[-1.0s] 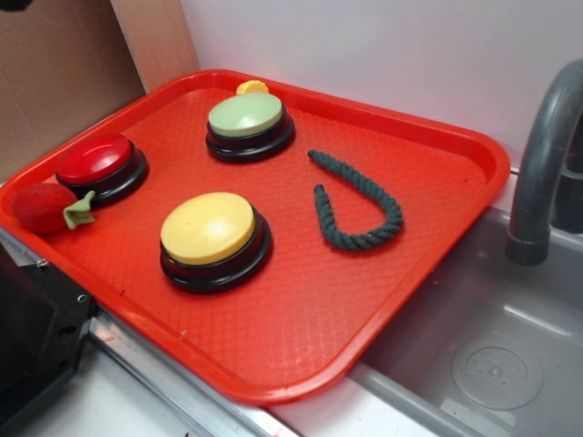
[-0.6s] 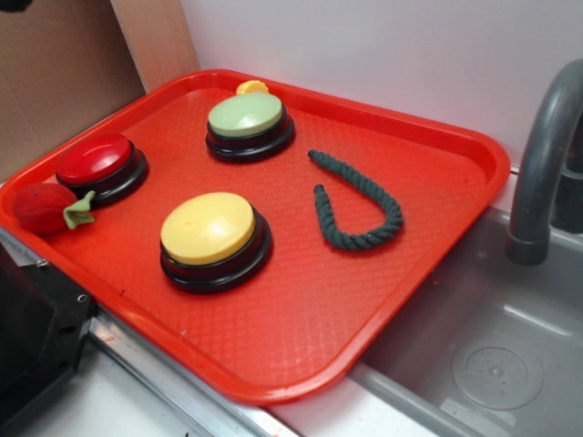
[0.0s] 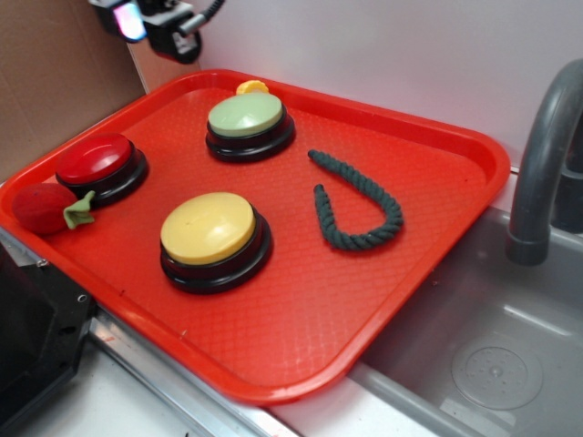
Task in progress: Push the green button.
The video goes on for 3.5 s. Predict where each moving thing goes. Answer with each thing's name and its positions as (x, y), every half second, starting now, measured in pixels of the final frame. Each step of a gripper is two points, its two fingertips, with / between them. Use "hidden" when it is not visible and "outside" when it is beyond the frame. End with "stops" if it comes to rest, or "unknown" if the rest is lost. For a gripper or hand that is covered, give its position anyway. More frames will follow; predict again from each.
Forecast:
robot's right gripper: (136, 40)/(181, 54) (186, 85)/(222, 99) (211, 109)/(244, 126) (212, 103)/(244, 122) (200, 94)/(236, 113) (195, 82)/(231, 99) (182, 60)/(222, 77) (168, 42)/(210, 58)

